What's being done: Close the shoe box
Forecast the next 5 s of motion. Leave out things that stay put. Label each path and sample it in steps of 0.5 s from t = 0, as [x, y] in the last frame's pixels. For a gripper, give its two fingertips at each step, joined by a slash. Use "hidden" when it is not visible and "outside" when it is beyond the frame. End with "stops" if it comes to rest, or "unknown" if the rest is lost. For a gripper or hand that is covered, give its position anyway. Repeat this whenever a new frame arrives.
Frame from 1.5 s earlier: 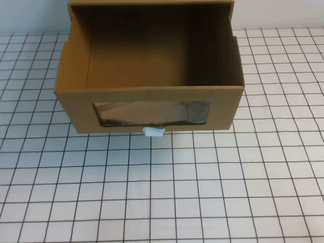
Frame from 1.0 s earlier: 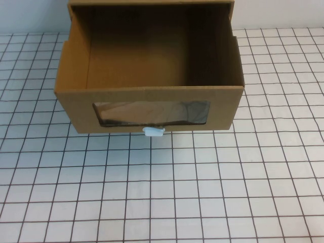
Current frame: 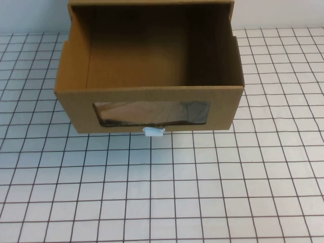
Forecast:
brown cardboard shoe box drawer: [149, 70] [149, 70] [149, 70] [149, 70] [149, 70] [149, 70] [151, 75] [151, 67] [150, 59] [148, 55] [150, 51]
robot's right gripper: outside outside outside outside [285, 66]/[285, 66] [156, 128]/[156, 128] [111, 138]/[111, 138] [108, 94]/[108, 94] [110, 83]/[110, 83] [102, 115]/[102, 115] [142, 142]/[142, 142]

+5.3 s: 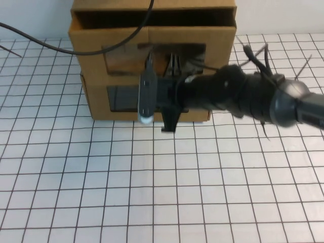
brown cardboard shoe box drawer: [152, 44] [151, 38] [150, 34] stops
robot's right gripper: [146, 97]/[146, 97] [139, 78]/[139, 78] [142, 57]/[142, 57] outside outside [314, 92]/[314, 92] [303, 145]/[303, 145] outside outside outside outside

